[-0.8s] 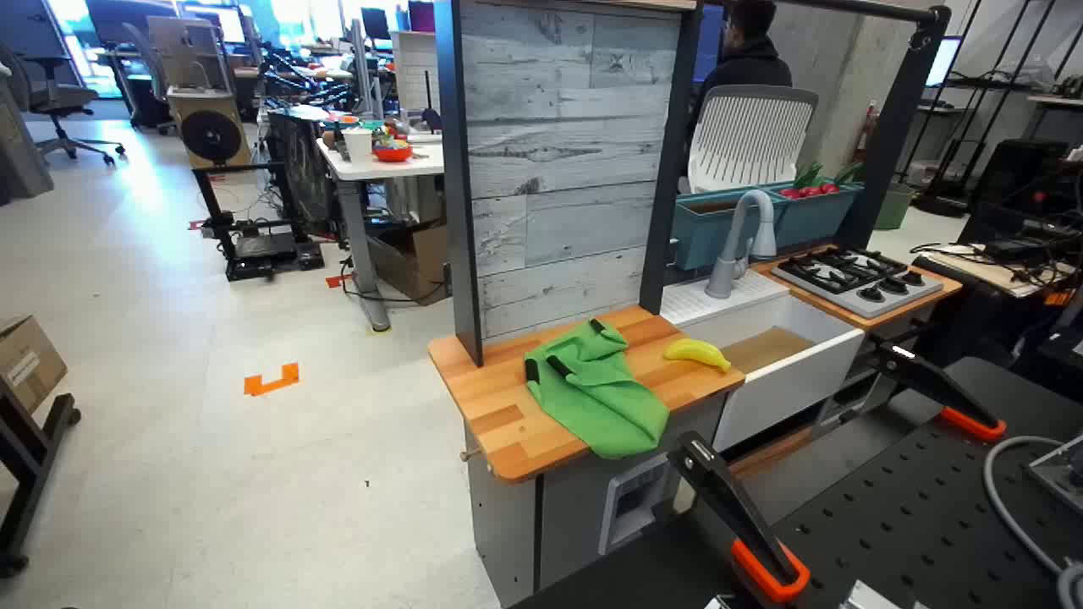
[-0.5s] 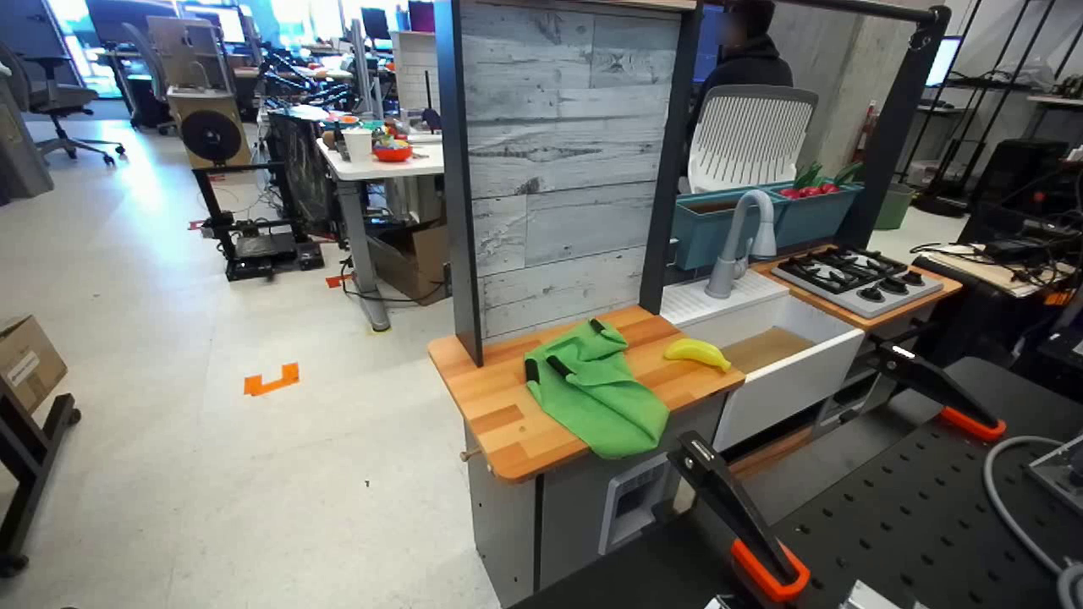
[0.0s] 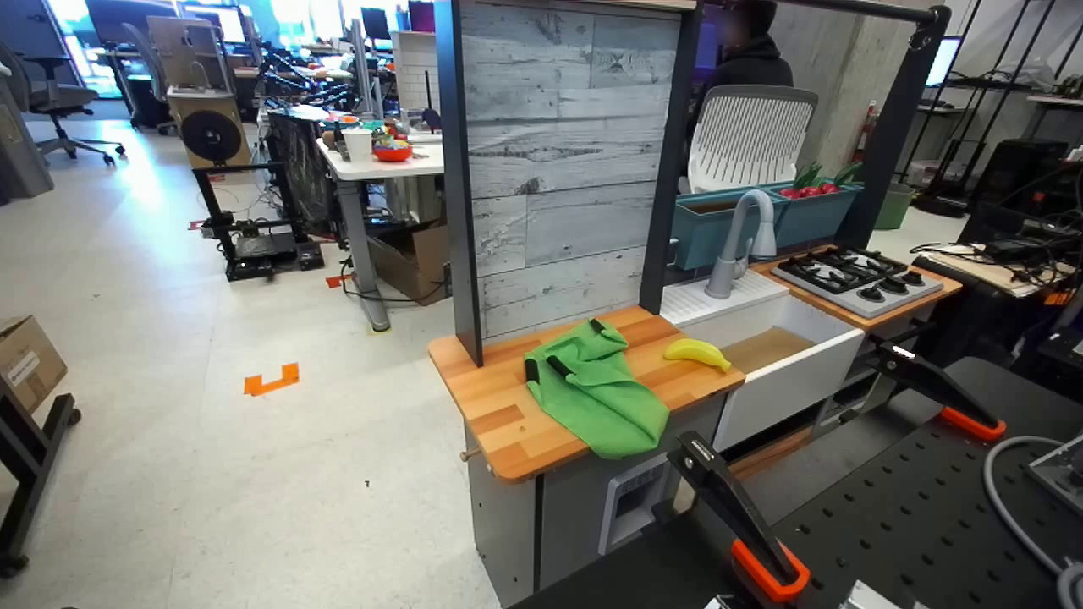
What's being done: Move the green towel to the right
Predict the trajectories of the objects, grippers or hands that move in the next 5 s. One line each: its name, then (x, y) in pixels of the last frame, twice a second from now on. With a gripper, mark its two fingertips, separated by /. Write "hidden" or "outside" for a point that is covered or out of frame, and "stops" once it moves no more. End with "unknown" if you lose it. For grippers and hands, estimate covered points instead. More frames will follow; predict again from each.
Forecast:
green towel: (597, 391) (597, 391) (597, 391) (597, 391) (597, 391) (597, 391) (597, 391) (598, 392) (608, 388) (624, 381) (640, 373)
gripper: outside (952, 43)/(891, 26) (816, 178)/(750, 184) (707, 256)/(641, 263) (614, 301)/(549, 305) (582, 327)/(521, 329) (588, 347)/(530, 350) (599, 367)/(544, 374) (605, 362)/(551, 368) (628, 353)/(576, 357) (650, 347)/(599, 347)

